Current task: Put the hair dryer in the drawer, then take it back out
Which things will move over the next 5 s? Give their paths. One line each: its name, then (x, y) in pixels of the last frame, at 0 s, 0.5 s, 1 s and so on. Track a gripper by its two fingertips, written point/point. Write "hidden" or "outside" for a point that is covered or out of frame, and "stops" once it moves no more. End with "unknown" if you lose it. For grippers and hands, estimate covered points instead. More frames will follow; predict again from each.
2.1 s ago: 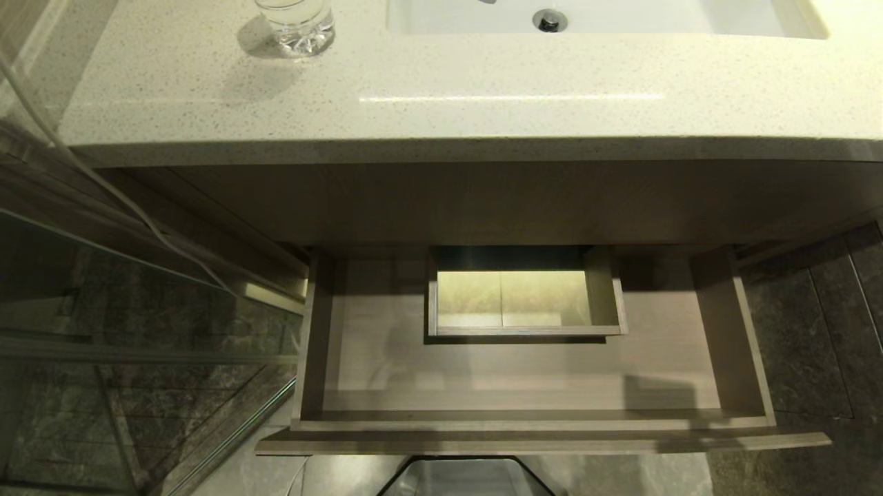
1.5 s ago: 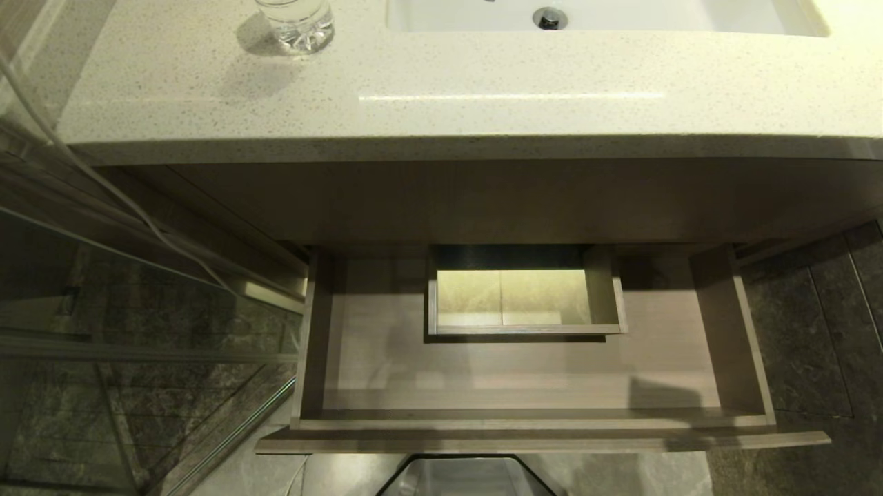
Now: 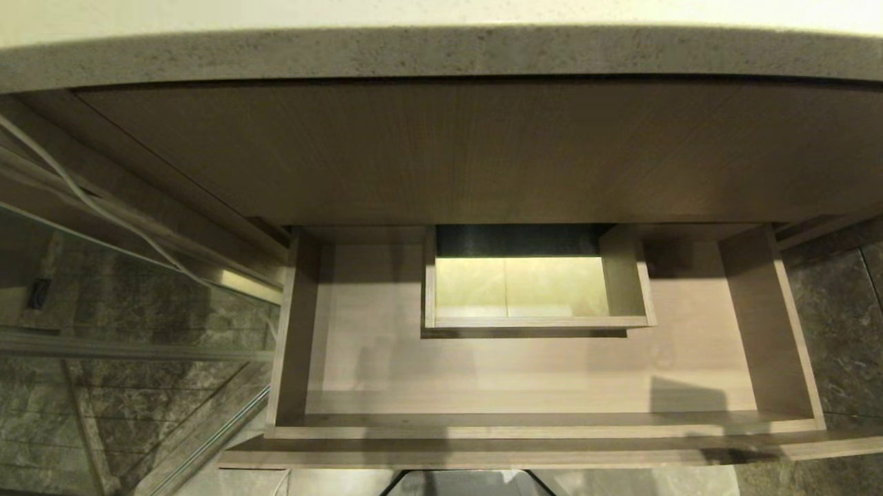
white hair dryer: hidden hidden hidden hidden hidden hidden (878, 357) (869, 341) (857, 327) (847, 315) (847, 314)

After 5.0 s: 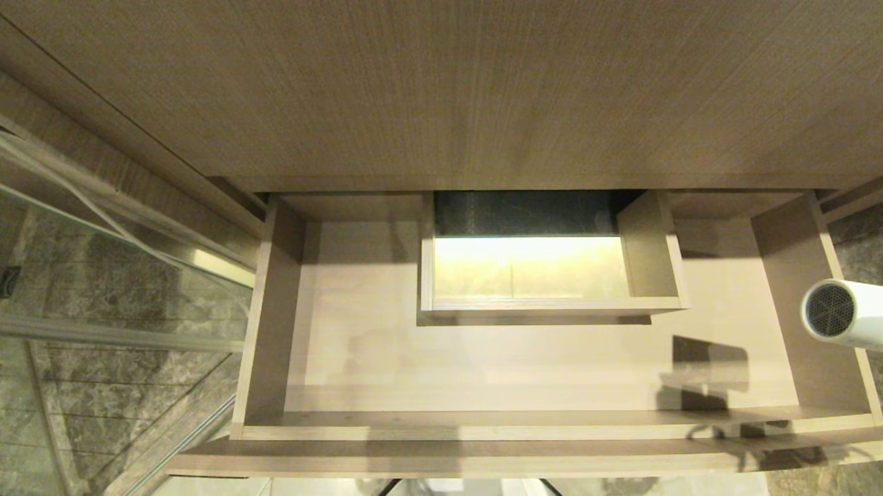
white hair dryer: (847, 314) (847, 317) (825, 315) (782, 305) (748, 304) (739, 307) (729, 311) (727, 305) (736, 309) (735, 323) (724, 319)
robot's right gripper: outside (870, 391)/outside (814, 345)/(852, 340) (759, 312)/(789, 306) (726, 308)/(752, 302) (714, 311)/(738, 305) (710, 317)/(733, 311) (706, 310)/(729, 302) (720, 312)/(745, 304) (714, 323)/(738, 316) (706, 322)/(728, 315)

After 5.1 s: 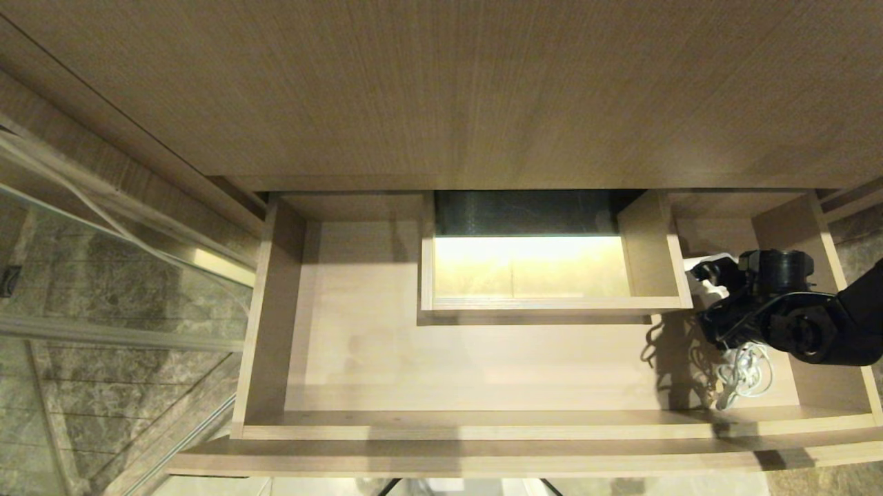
white hair dryer: (723, 318) (723, 317) (716, 321) (713, 323) (713, 324) (713, 324) (713, 324) (722, 323) (737, 321) (745, 319) (746, 319)
robot's right gripper: (706, 323)/(728, 315) (703, 320)/(725, 313) (698, 327)/(736, 313) (713, 307)/(771, 288) (785, 300)/(837, 284) outside outside outside stops

